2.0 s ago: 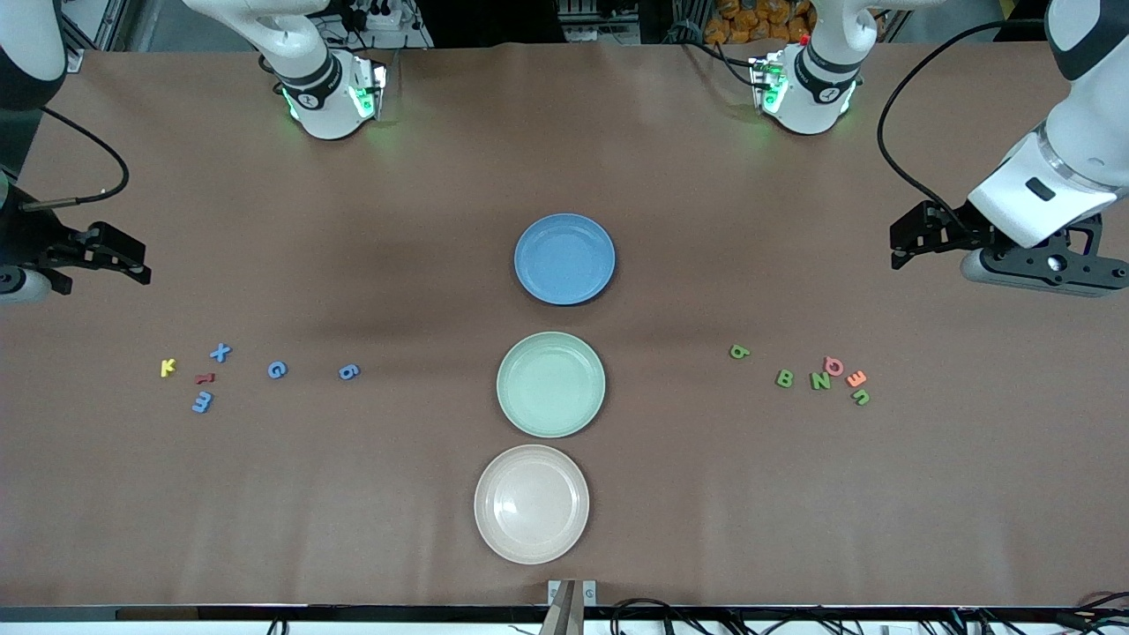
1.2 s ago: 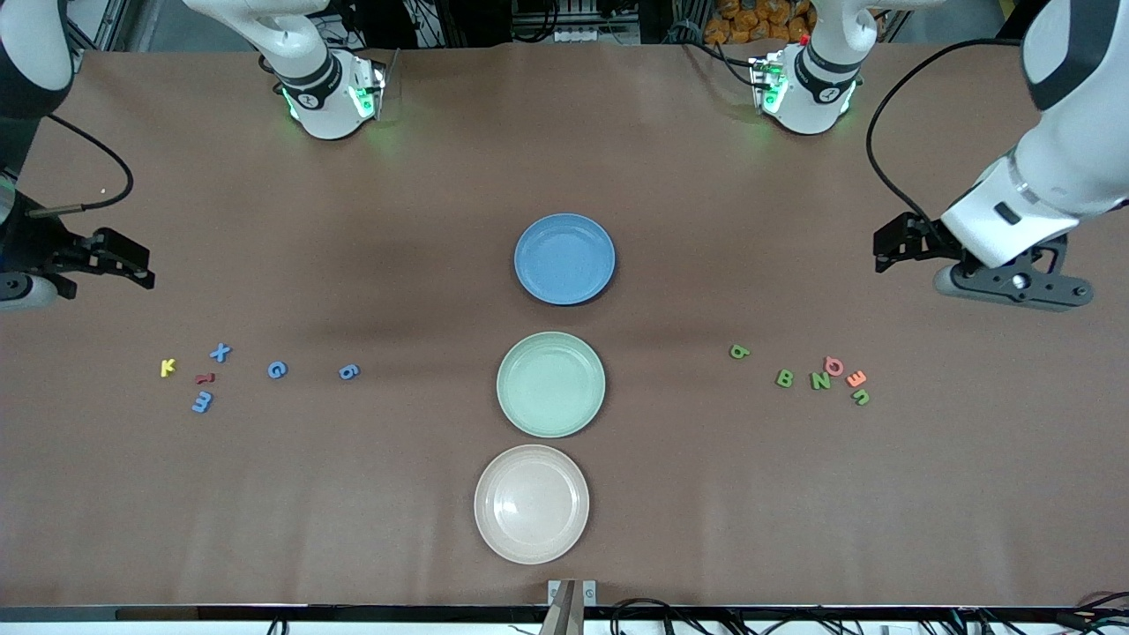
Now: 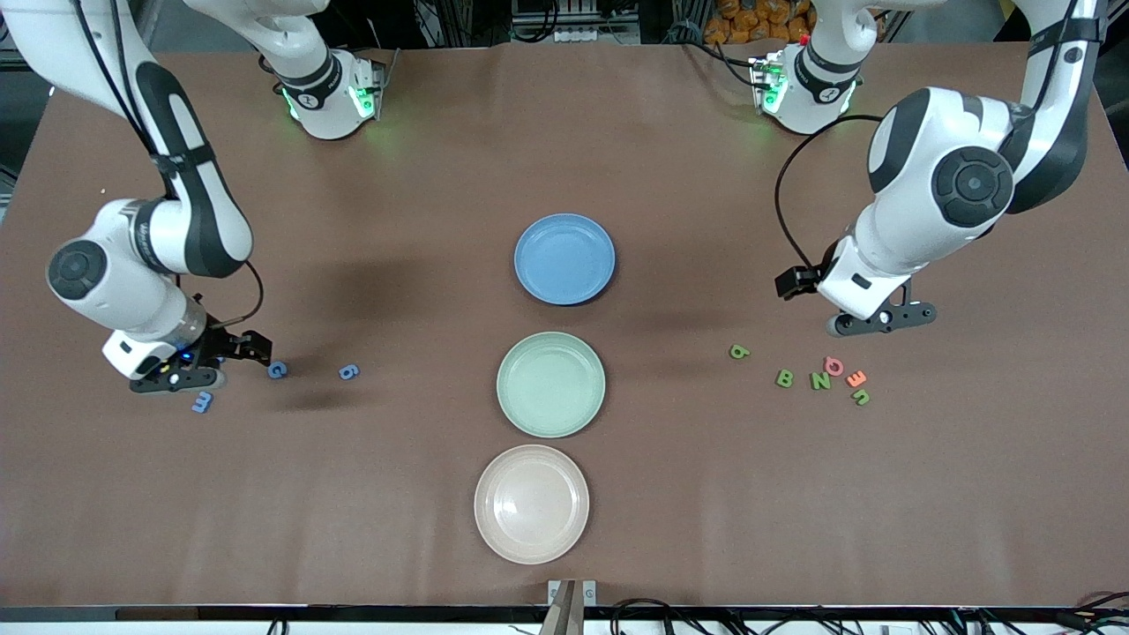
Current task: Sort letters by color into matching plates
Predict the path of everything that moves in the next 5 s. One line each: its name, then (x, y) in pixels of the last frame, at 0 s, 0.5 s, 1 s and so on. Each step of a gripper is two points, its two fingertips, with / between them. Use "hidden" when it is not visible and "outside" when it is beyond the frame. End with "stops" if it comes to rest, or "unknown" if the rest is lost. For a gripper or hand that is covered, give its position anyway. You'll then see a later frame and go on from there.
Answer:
robot's left gripper: (786, 296)/(842, 288) (750, 317)/(797, 298) (718, 337)/(753, 309) (732, 357)/(757, 321) (741, 372)/(759, 335) (731, 374)/(748, 338) (729, 371)/(747, 335) (728, 369)/(747, 336) (732, 364)/(739, 351) (733, 368)/(738, 357) (722, 400)/(727, 389)
robot's right gripper: (220, 366)/(267, 361) (238, 367)/(278, 363) (251, 372)/(285, 369) (258, 372)/(287, 370) (262, 372)/(288, 369) (267, 372)/(284, 370) (271, 378)/(289, 375) (330, 373)/(348, 369) (445, 331)/(463, 326) (517, 281)/(535, 277) (544, 252)/(562, 249)

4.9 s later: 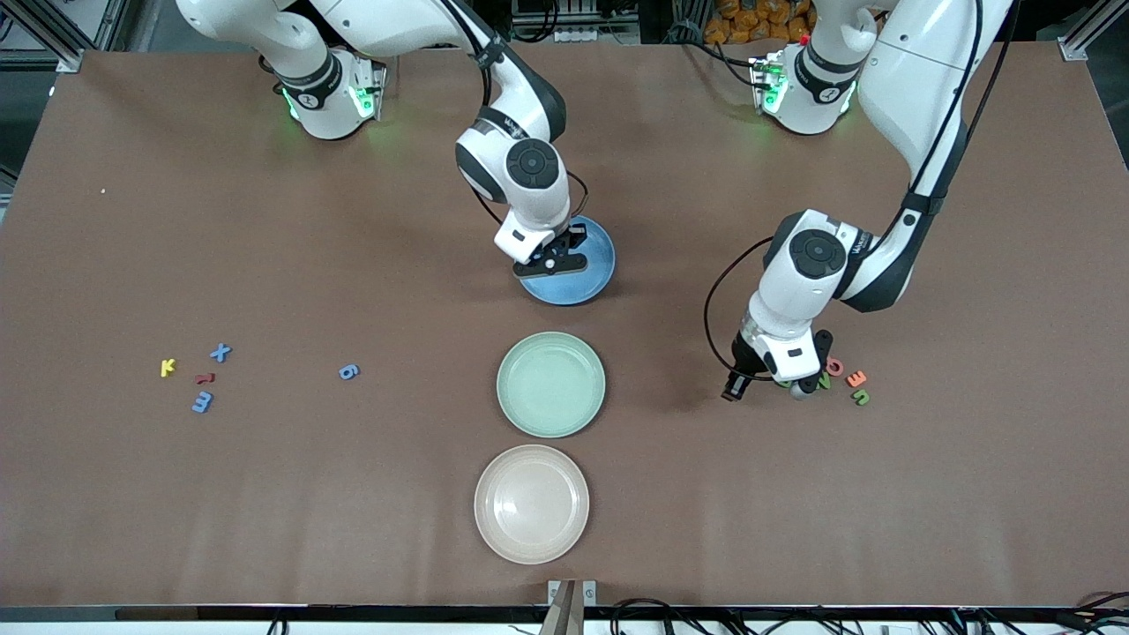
robot's left gripper: (728, 397)/(733, 385) (653, 407)/(659, 396) (554, 372)/(563, 365) (546, 374)/(564, 362) (602, 404)/(632, 376) (665, 422)/(700, 396) (707, 417)/(750, 399) (746, 394)/(796, 395) (763, 373)/(811, 384) (763, 359)/(808, 375) (759, 364)/(803, 380)
robot's right gripper: (543, 253)/(560, 251) (530, 254)/(573, 251) (484, 293)/(533, 297) (322, 305)/(376, 310) (236, 306)/(287, 307) (232, 314)/(280, 316) (193, 337)/(238, 343) (168, 337)/(207, 353) (181, 340)/(212, 361) (198, 339)/(223, 356) (203, 341)/(226, 357)

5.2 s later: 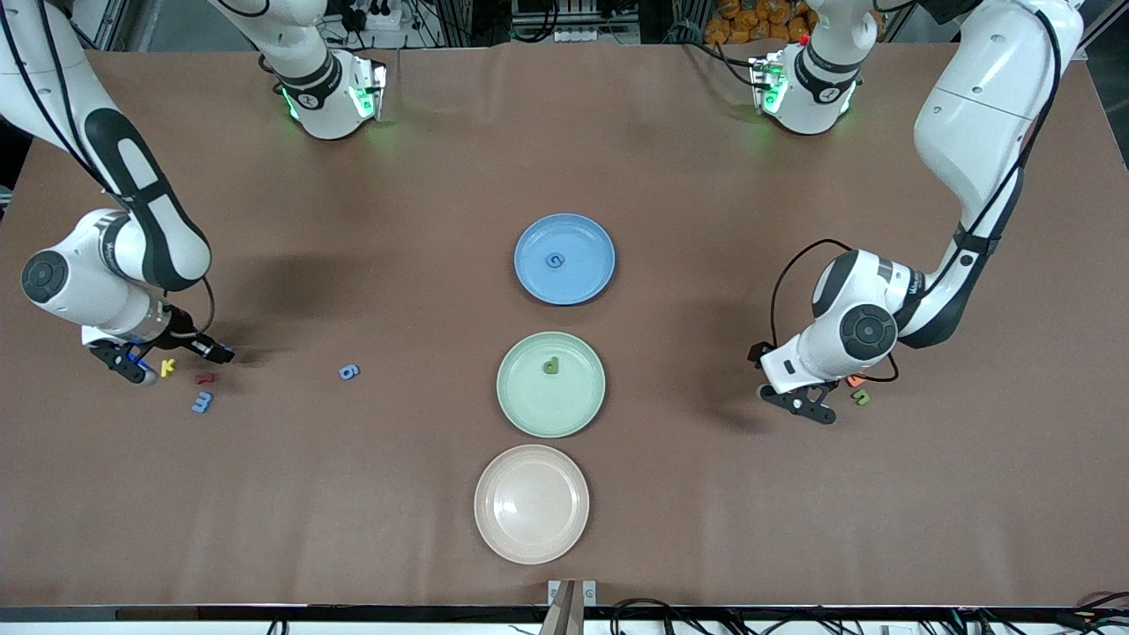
blue letter X: (220, 353) hidden hidden hidden hidden hidden hidden (533, 266) stops
robot's left gripper: (759, 365)/(804, 382) (763, 369)/(800, 381) (772, 376)/(785, 379) (758, 392)/(772, 394) (679, 385)/(694, 385) (593, 363)/(607, 361) (553, 357)/(568, 355) (564, 371)/(609, 363) (601, 365)/(651, 362) (656, 346)/(711, 348) (743, 304)/(803, 311)
robot's right gripper: (207, 342)/(228, 356) (210, 344)/(228, 356) (214, 349)/(224, 355) (242, 352)/(253, 356) (361, 336)/(374, 337) (470, 288)/(483, 288) (520, 259)/(533, 260) (520, 252)/(552, 257) (463, 278)/(506, 293) (333, 319)/(377, 334) (217, 339)/(261, 346)

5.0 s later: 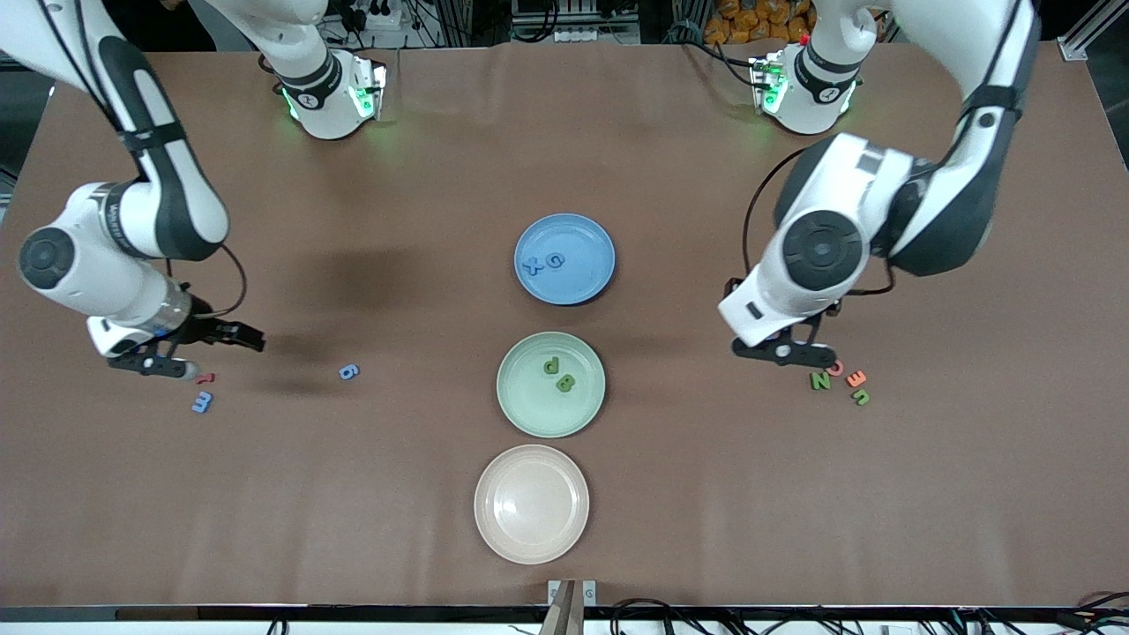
robot's left gripper: (745, 302)/(805, 309) (794, 277)/(854, 275) (833, 288)/(897, 281) (831, 312)/(894, 307) (814, 352)/(868, 350) (793, 373)/(842, 373) (796, 381)/(844, 377) (800, 390)/(846, 383) stops
robot's right gripper: (213, 340)/(258, 347) (186, 364)/(225, 375) (178, 380)/(213, 391) (184, 392)/(210, 399) (187, 393)/(209, 398) (194, 393)/(214, 398) (194, 397)/(211, 401) (198, 401)/(210, 403) (227, 384)/(239, 386) (317, 362)/(329, 366) (459, 319)/(471, 325)

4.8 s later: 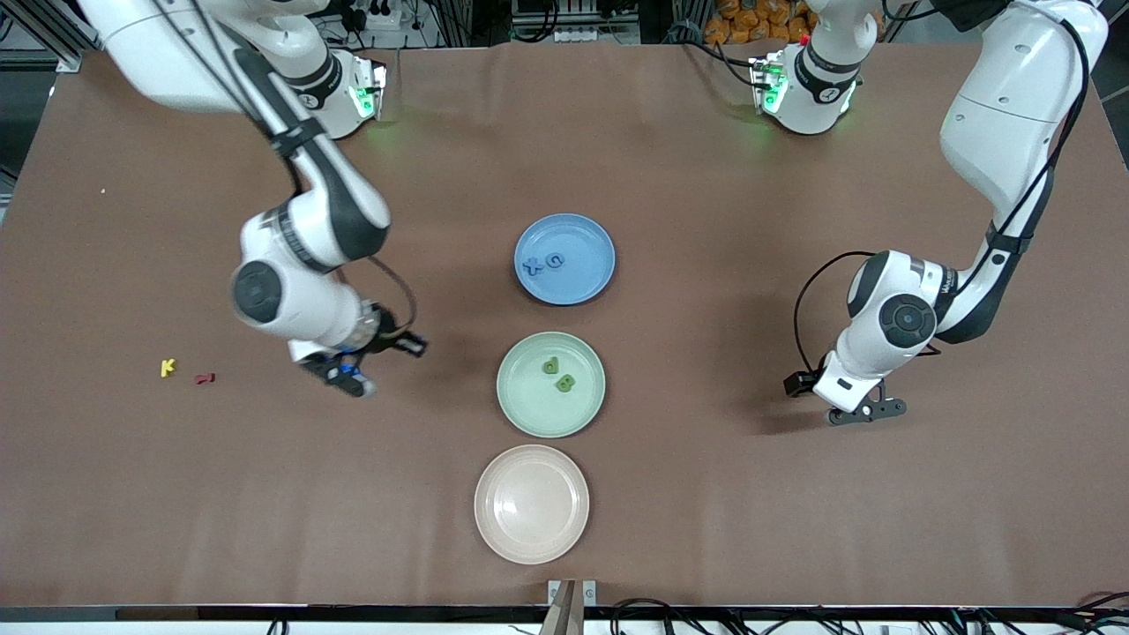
robot's left gripper: (796, 394)/(841, 386) (796, 393)/(840, 386) (796, 391)/(837, 384) (807, 389)/(826, 387) (794, 399)/(810, 396) (773, 403)/(788, 400) (720, 396)/(736, 392) (646, 380)/(660, 374) (603, 371)/(617, 366) (550, 351)/(565, 349) (546, 355)/(581, 351)
robot's right gripper: (414, 339)/(425, 345) (519, 274)/(531, 280) (550, 241)/(562, 247) (524, 252)/(559, 274) (396, 312)/(437, 336) (322, 328)/(370, 332) (310, 339)/(357, 325) (300, 361)/(343, 345) (327, 372)/(363, 357) stops

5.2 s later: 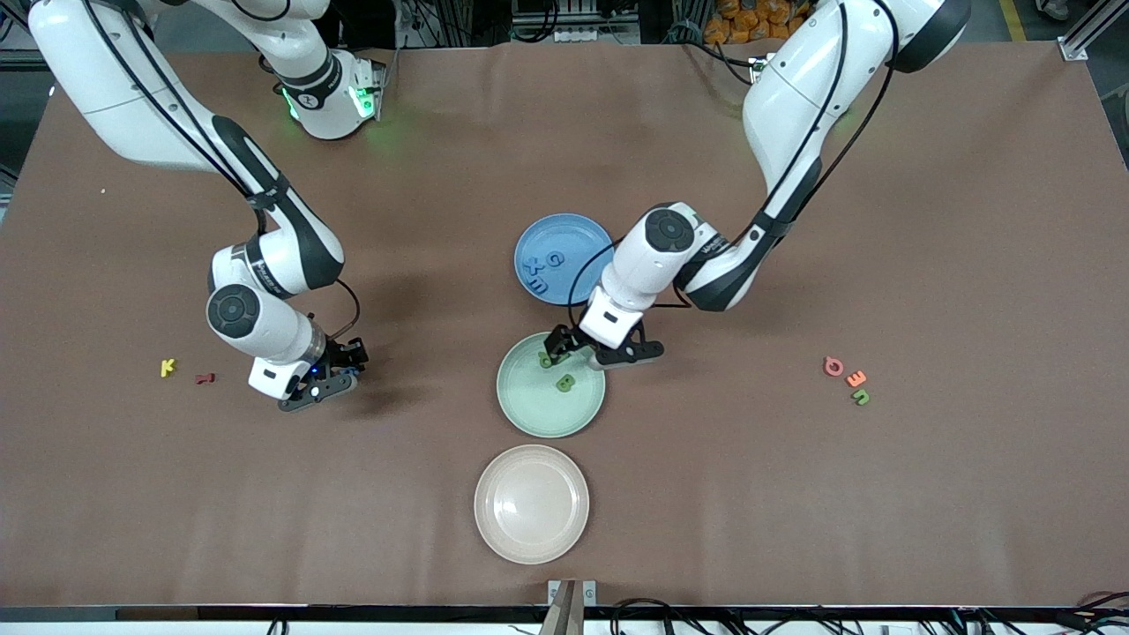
robot's left gripper: (554, 362)/(596, 355) (631, 383)/(676, 375) (678, 396)/(726, 398) (740, 403)/(787, 417) (787, 403)/(836, 408) (826, 414)/(871, 394) (846, 419)/(881, 392) stops
robot's right gripper: (333, 376)/(360, 366) (337, 377)/(356, 370) (344, 377)/(361, 372) (387, 359)/(404, 355) (440, 334)/(458, 333) (493, 294)/(510, 294) (524, 264)/(542, 266) (547, 241)/(565, 244) (544, 233)/(576, 240) (503, 255)/(548, 269) (398, 301)/(447, 318)

